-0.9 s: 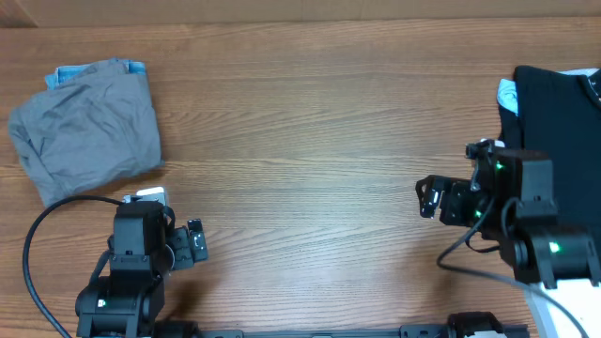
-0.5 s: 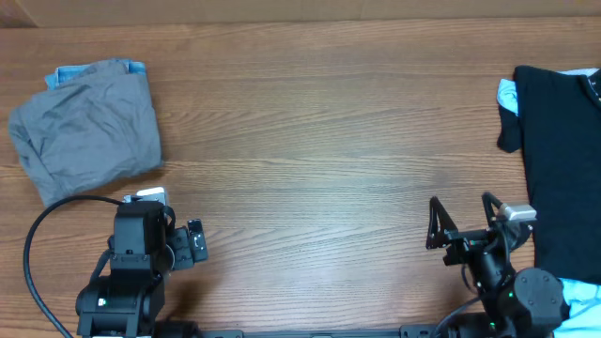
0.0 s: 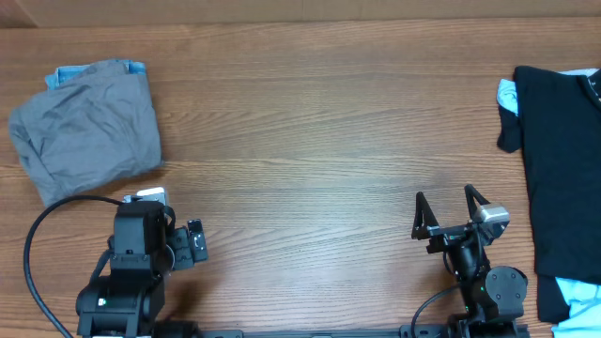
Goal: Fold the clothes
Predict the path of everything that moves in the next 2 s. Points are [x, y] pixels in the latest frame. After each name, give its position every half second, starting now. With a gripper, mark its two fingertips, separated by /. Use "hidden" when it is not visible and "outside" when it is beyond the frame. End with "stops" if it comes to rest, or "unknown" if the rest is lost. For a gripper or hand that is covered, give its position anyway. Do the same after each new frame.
robot's left gripper: [141, 239]/[194, 229] [141, 239]/[194, 229] [157, 213]/[206, 205] [173, 197]/[223, 201] [173, 197]/[223, 202]

